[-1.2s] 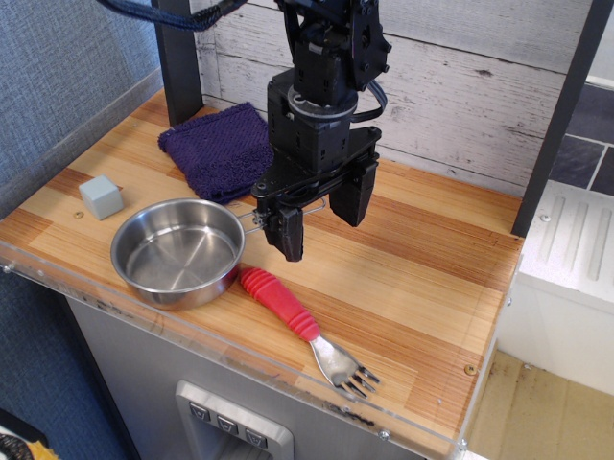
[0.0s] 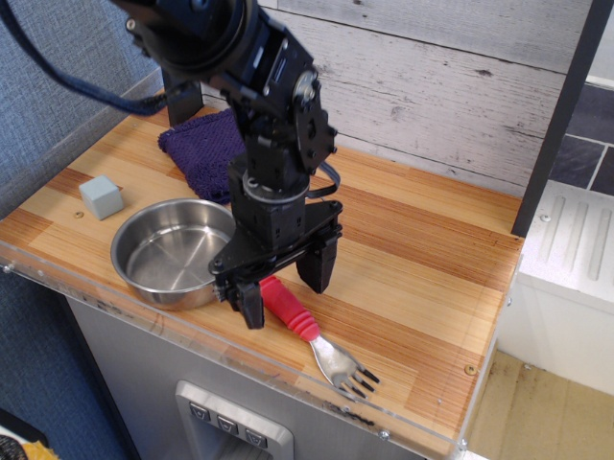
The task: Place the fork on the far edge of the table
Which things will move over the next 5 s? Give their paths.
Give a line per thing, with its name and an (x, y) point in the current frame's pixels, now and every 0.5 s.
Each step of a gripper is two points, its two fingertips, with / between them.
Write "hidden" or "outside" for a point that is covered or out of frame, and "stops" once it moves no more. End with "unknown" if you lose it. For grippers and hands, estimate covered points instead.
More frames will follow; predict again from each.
red-handled fork: (309, 331) (311, 329) (311, 329) (333, 311) (367, 266) (393, 202) (407, 167) (397, 178) (389, 185) stops
black robot gripper: (255, 326)/(319, 290) (267, 323)/(308, 299) (270, 321)/(307, 302) (293, 302)/(331, 284) (323, 258)/(360, 239) (345, 203)/(376, 178) (364, 179)/(383, 152) (359, 188)/(377, 164) (354, 194)/(372, 171) (356, 196)/(382, 164) (358, 199)/(391, 158)

